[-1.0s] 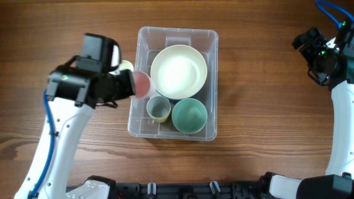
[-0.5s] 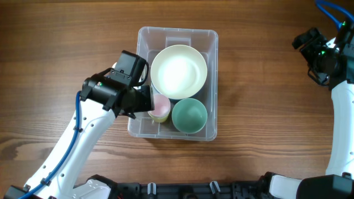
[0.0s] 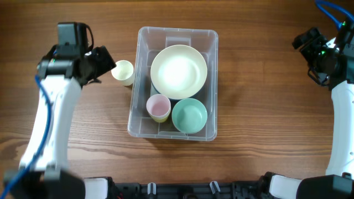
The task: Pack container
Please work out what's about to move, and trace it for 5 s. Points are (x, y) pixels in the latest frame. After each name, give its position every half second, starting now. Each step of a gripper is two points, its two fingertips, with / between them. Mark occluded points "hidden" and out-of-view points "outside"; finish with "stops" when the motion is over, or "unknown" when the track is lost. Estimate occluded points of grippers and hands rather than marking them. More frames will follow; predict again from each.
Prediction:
cream cup: (123, 72) (123, 72) (137, 85) (150, 98) (158, 106) stops
left gripper: (105, 50)/(114, 67) (118, 65)/(121, 77) (134, 71)/(137, 87) (150, 78)/(153, 97) (161, 68)/(164, 90) (142, 65)/(146, 90) (108, 104)/(72, 102) (118, 110)/(85, 108) (128, 117)/(98, 115) (135, 121)/(106, 119) (135, 121)/(106, 119)
right gripper: (294, 44)/(315, 29) (294, 44)/(315, 29) (294, 44)/(315, 29) (294, 44)/(315, 29) (294, 44)/(315, 29) (294, 44)/(315, 29) (294, 44)/(315, 29) (294, 44)/(315, 29) (294, 44)/(315, 29) (294, 44)/(315, 29) (274, 66)/(290, 51)

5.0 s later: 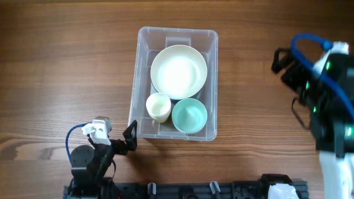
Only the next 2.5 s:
right gripper: (274, 66)/(290, 51) (261, 101)/(296, 102) (254, 105)/(287, 105) (247, 109)/(277, 109) stops

